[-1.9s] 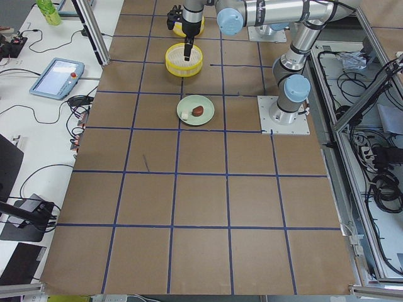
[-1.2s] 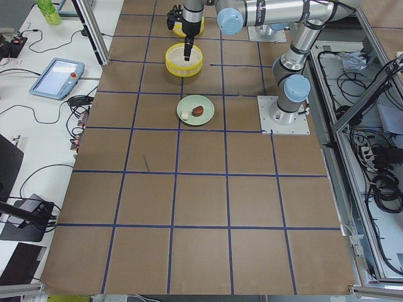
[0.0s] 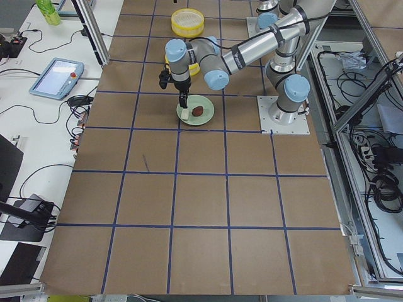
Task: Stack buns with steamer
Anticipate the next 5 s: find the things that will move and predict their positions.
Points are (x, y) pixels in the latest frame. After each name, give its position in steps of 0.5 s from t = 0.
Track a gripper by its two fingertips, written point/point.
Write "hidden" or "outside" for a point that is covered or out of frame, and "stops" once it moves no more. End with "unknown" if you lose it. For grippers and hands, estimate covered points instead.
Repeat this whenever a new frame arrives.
white bun: (185, 115) (185, 114) (184, 113) (180, 103) (177, 93) (178, 71) (181, 49) (182, 57) (183, 60) hidden hidden
yellow steamer tier: (188, 23) (188, 23) (188, 23) (188, 22) (189, 22) (188, 14) (187, 6) (187, 7) (187, 13) (185, 30) (183, 46)
left gripper: (184, 108)/(183, 103) (186, 113)/(184, 108) (187, 115)/(185, 112) (184, 104)/(183, 101) (182, 93)/(181, 90) (184, 71)/(184, 68) (186, 49)/(187, 46) (189, 55)/(189, 51) (187, 64)/(188, 60) (182, 84)/(183, 79) (177, 104)/(178, 98)
right gripper: outside outside (188, 13)/(187, 9) (189, 13)/(188, 9) (189, 12)/(189, 9) outside outside outside outside outside (184, 35)/(184, 33)

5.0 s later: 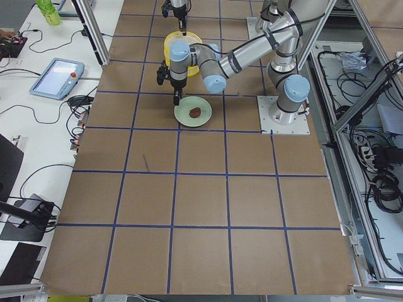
brown bun: (195, 113) (195, 112) (195, 112) (192, 104) (186, 90) (180, 76) (182, 64) (186, 52) (187, 50) (187, 53) (188, 54)
left gripper: (176, 105)/(178, 99) (184, 109)/(185, 104) (192, 113)/(192, 109) (192, 107)/(192, 103) (187, 93)/(187, 88) (182, 78)/(182, 74) (183, 64)/(183, 60) (185, 49)/(186, 45) (183, 46)/(184, 42) (183, 51)/(184, 46) (185, 58)/(185, 53)
right gripper: (184, 35)/(184, 33) (184, 36)/(183, 33) (183, 37)/(182, 34) (184, 32)/(183, 28) (185, 22)/(184, 18) (186, 11)/(186, 7) outside outside outside outside outside

